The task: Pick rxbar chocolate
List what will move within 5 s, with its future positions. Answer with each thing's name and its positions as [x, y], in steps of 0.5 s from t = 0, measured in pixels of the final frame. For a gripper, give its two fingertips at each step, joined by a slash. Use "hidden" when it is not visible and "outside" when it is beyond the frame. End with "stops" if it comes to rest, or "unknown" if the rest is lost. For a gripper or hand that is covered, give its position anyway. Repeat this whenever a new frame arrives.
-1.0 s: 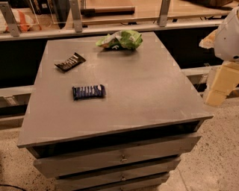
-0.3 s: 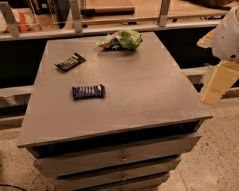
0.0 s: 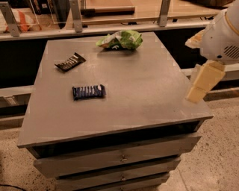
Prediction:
robot gripper with yellow fingers: [190, 103]/[186, 44] [161, 95]/[162, 40] [139, 87]/[148, 38] [121, 84]/[134, 39] [103, 81]/[120, 40] [99, 82]/[116, 41] [86, 82]/[106, 45] [73, 78]/[95, 45] [61, 75]/[85, 45] [55, 74]/[80, 46] [49, 72]/[75, 46]

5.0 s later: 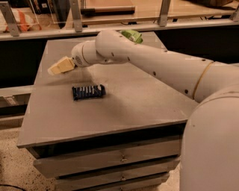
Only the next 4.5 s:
black chocolate rxbar: [70, 62] [70, 62] [70, 62] [70, 62] [70, 61] [70, 60] [70, 58] [70, 56] [71, 52] [72, 49]
robot gripper with yellow fingers: [49, 72]/[75, 46] [51, 72]/[76, 47] [54, 73]/[77, 50] [57, 70]/[74, 52] [60, 68]/[71, 55] [62, 64]/[69, 55] [62, 60]/[67, 52] [63, 53]/[66, 48] [65, 45]/[67, 41] [66, 40]/[68, 37]

